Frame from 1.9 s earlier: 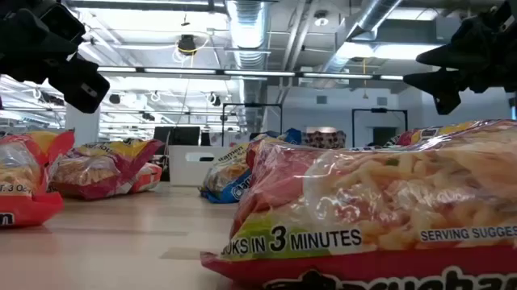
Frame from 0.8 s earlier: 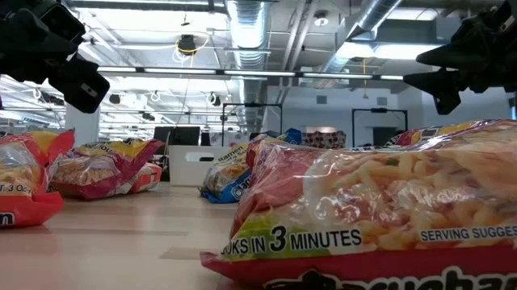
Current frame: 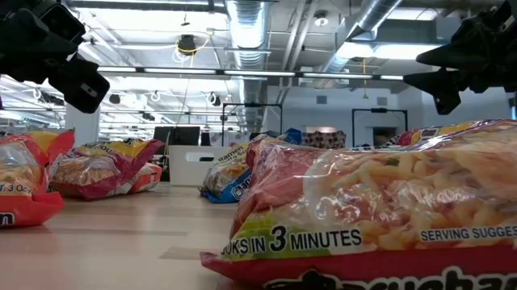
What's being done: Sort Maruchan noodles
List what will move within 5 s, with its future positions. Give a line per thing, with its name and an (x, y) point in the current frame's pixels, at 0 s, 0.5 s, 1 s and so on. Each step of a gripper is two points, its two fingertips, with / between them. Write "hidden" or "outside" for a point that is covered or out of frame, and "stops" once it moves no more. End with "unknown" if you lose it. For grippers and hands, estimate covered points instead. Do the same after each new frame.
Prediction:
robot's left gripper: (93, 68)/(74, 52) (93, 68)/(74, 52) (93, 68)/(74, 52) (93, 68)/(74, 52) (93, 68)/(74, 52) (93, 68)/(74, 52) (93, 68)/(74, 52) (93, 68)/(74, 52) (93, 68)/(74, 52) (93, 68)/(74, 52) (108, 77)/(95, 63)

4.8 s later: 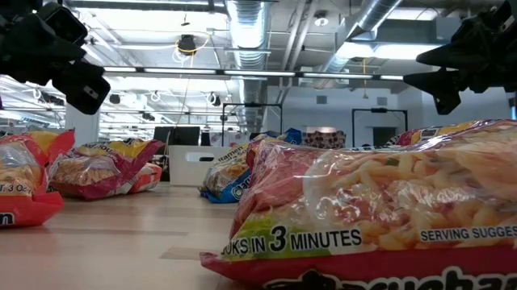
robot's left gripper: (101, 72)/(86, 58) (111, 78)/(98, 65) (122, 84)/(113, 73) (129, 77)/(121, 66) (131, 79)/(124, 70) (131, 81)/(125, 71) (129, 88)/(123, 78) stops
robot's right gripper: (416, 63)/(403, 83) (416, 63)/(403, 83) (416, 51)/(403, 74) outside/(414, 4) outside outside (353, 47)/(348, 63) (347, 123)/(339, 132) (354, 165)/(345, 173) (353, 171)/(352, 171) (363, 157)/(362, 157)

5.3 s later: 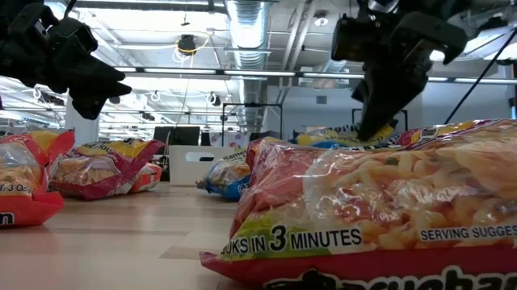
blue soy sauce ramen packet: (349, 155) (355, 133) (328, 87) (310, 105) (292, 123) (283, 138) (281, 143) (284, 143) hidden hidden hidden
robot's right gripper: (360, 138)/(360, 138) (354, 105)/(354, 105) (325, 64)/(325, 64) (302, 69)/(302, 69) (289, 101)/(289, 101) (282, 126)/(282, 125) (282, 129)/(282, 129) (283, 128)/(284, 128) (282, 149)/(282, 149) (283, 148)/(286, 145) (279, 134)/(283, 128)

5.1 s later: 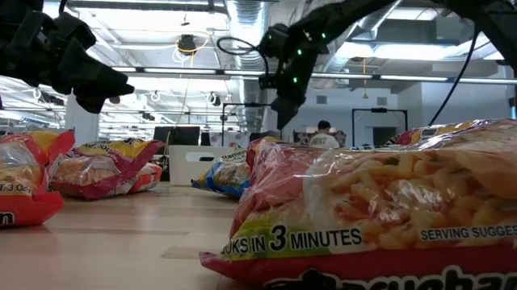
maroon roast beef ramen packet: (100, 169) (100, 169) (100, 169) (100, 169) (100, 169) (100, 169) (99, 170) (95, 174) (99, 169) (110, 158) (105, 160)
robot's left gripper: (132, 90)/(126, 82) (139, 79)/(135, 73) (138, 39)/(134, 32) (155, 38)/(152, 32) (144, 100)/(135, 90) (138, 132)/(128, 124) (131, 162)/(119, 154) (113, 174)/(108, 171) (118, 158)/(118, 158) (132, 122)/(132, 122) (125, 124)/(125, 124)
robot's right gripper: (278, 128)/(282, 122) (289, 103)/(293, 100) (290, 72)/(294, 69) (299, 46)/(302, 41) (305, 17)/(307, 13) (305, 16)/(307, 13) (305, 16)/(307, 13) (305, 20)/(308, 16) (307, 29)/(311, 25) (311, 39)/(315, 35) (305, 28)/(308, 32)

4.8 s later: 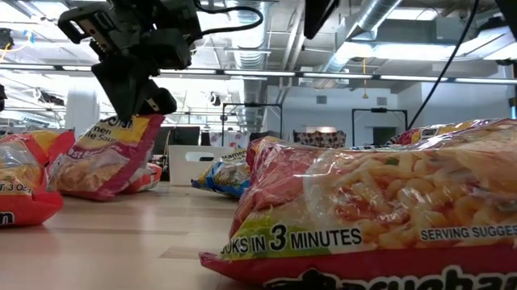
maroon roast beef ramen packet: (105, 159) (104, 164) (103, 166) (103, 166) (96, 170) (96, 168) (129, 158) (153, 152) (158, 151) (168, 148) (182, 145)
robot's left gripper: (125, 119)/(125, 119) (127, 135)/(125, 134) (137, 141)/(126, 134) (116, 151)/(102, 140) (97, 166)/(83, 155) (87, 153)/(87, 153) (141, 135)/(141, 135) (162, 127)/(162, 127) (162, 129)/(162, 129) (167, 126)/(167, 126) (180, 118)/(180, 118)
robot's right gripper: (306, 37)/(310, 39) (305, 14)/(307, 19) (306, 14)/(308, 18) (306, 15)/(307, 20) (304, 14)/(306, 19) (305, 8)/(308, 12) (328, 13)/(332, 18) (302, 25)/(308, 33) (260, 30)/(268, 43) (226, 47)/(244, 65) (220, 94)/(240, 102)

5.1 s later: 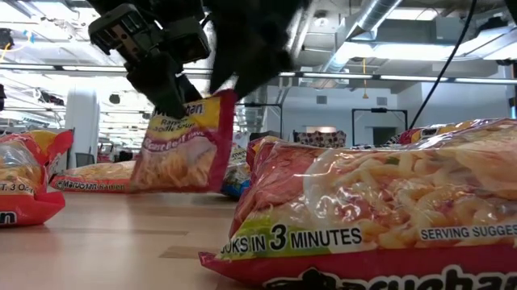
maroon roast beef ramen packet: (183, 145) (189, 154) (186, 155) (191, 153) (197, 151) (232, 144) (289, 134) (345, 124) (352, 140) (352, 155) (355, 163)
robot's left gripper: (182, 116)/(182, 116) (186, 114)/(186, 114) (184, 115)/(184, 115) (190, 113)/(190, 113) (197, 89)/(197, 89) (186, 42)/(186, 42) (176, 48)/(176, 48) (183, 45)/(183, 45) (188, 58)/(188, 58) (187, 64)/(187, 64) (187, 65)/(187, 65)
robot's right gripper: (213, 97)/(234, 106) (202, 103)/(224, 113) (193, 137)/(216, 143) (201, 141)/(211, 144) (220, 149)/(221, 149) (237, 96)/(237, 96) (307, 70)/(307, 70) (355, 104)/(355, 104) (358, 134)/(358, 134) (357, 150)/(357, 149) (359, 150)/(359, 143)

